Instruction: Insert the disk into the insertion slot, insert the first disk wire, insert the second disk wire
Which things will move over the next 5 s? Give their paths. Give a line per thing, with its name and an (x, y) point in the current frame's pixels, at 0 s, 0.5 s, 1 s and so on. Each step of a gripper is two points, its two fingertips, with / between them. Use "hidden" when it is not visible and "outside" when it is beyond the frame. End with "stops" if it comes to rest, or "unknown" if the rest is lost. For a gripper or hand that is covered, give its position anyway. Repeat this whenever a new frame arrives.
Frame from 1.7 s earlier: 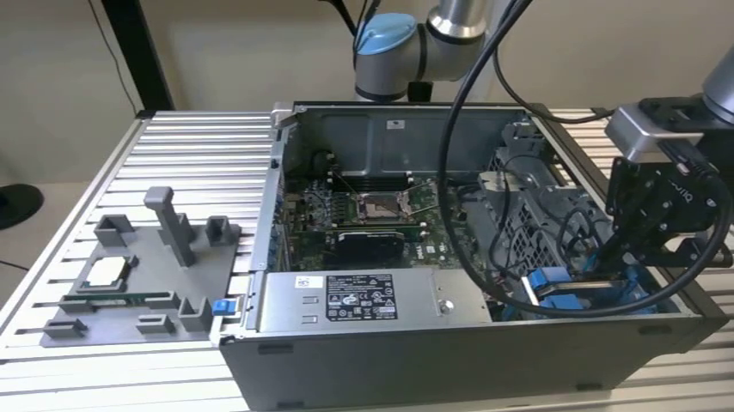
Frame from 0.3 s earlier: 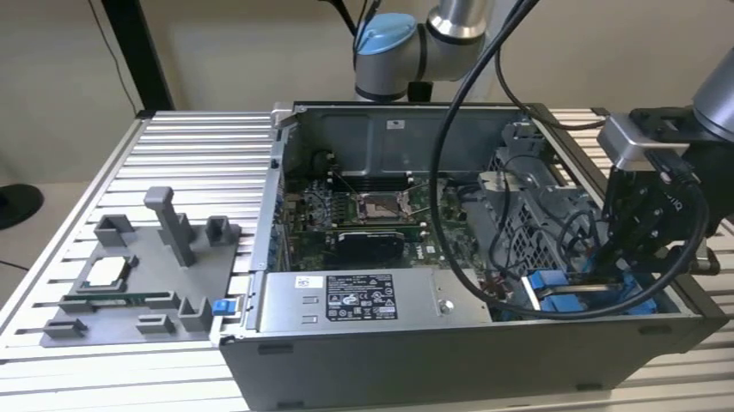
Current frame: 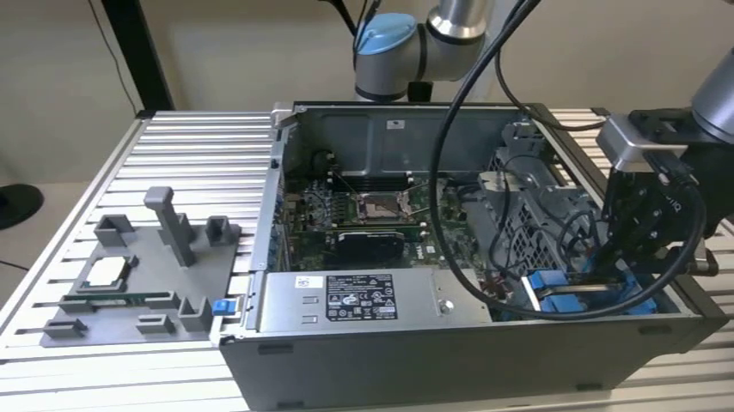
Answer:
gripper: (605, 270)/(605, 270) (604, 270)/(604, 270) (603, 270)/(603, 270) (597, 227)/(635, 296) (601, 220)/(641, 289) (606, 213)/(647, 283) (609, 209)/(652, 278) (610, 208)/(653, 277) (613, 207)/(657, 277) (618, 207)/(663, 276) (620, 201)/(666, 270)

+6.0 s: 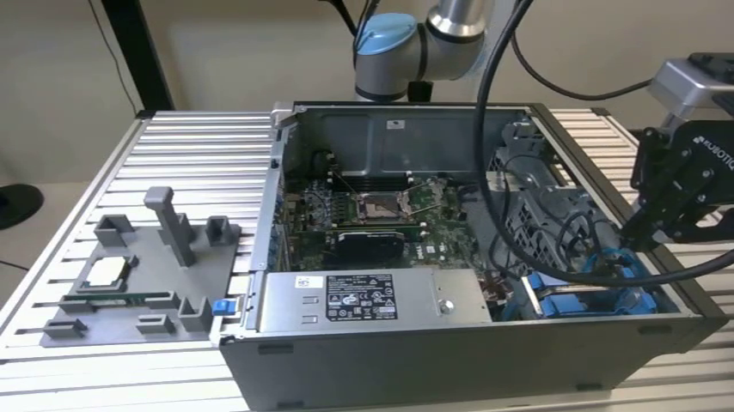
gripper: (621, 201)/(672, 270) (621, 201)/(675, 270) (621, 199)/(677, 268) (621, 198)/(678, 267) (621, 199)/(678, 267) (618, 199)/(675, 267) (614, 196)/(669, 264) (615, 194)/(671, 263) (615, 196)/(672, 265) (631, 238)/(631, 238) (630, 239)/(630, 239)

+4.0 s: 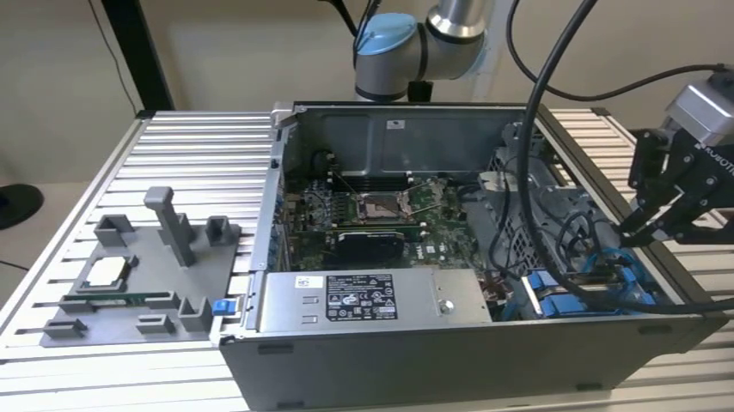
gripper: (615, 196)/(672, 265) (631, 238)/(631, 238) (630, 239)/(630, 239) (630, 239)/(630, 239) (635, 228)/(635, 228) (629, 222)/(629, 222) (617, 221)/(617, 221) (603, 221)/(603, 221) (594, 223)/(594, 223) stops

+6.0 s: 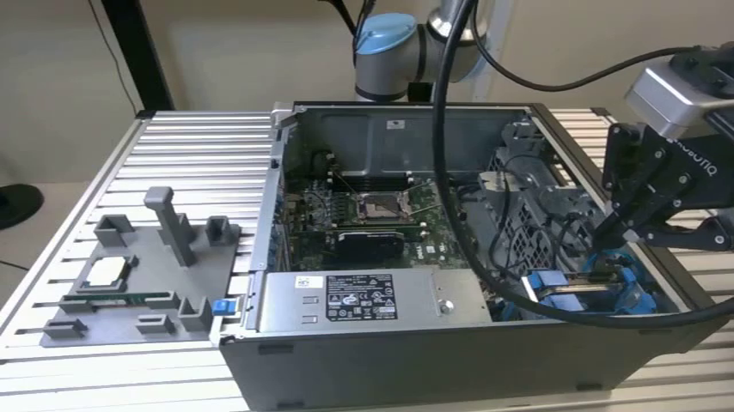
gripper: (605, 239)/(605, 239) (603, 244)/(603, 244) (597, 250)/(597, 250) (589, 257)/(589, 257) (586, 262)/(586, 262) stops

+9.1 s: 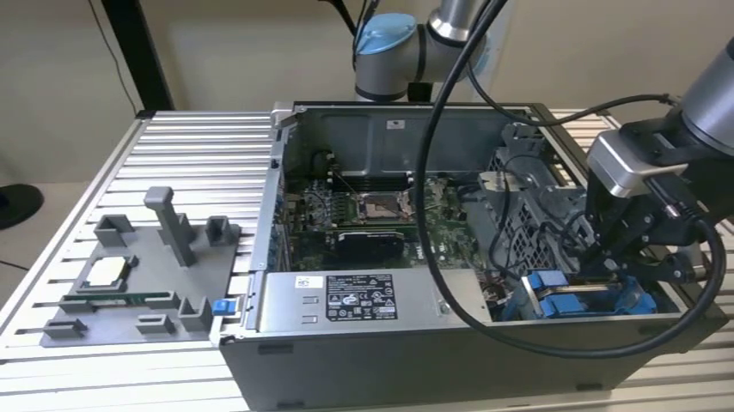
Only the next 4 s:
gripper: (592, 265)/(592, 265) (593, 266)/(593, 266) (593, 266)/(593, 266) (592, 268)/(592, 268) (591, 270)/(591, 270) (578, 230)/(620, 303) (586, 217)/(631, 291) (595, 201)/(644, 276) (598, 196)/(649, 271)

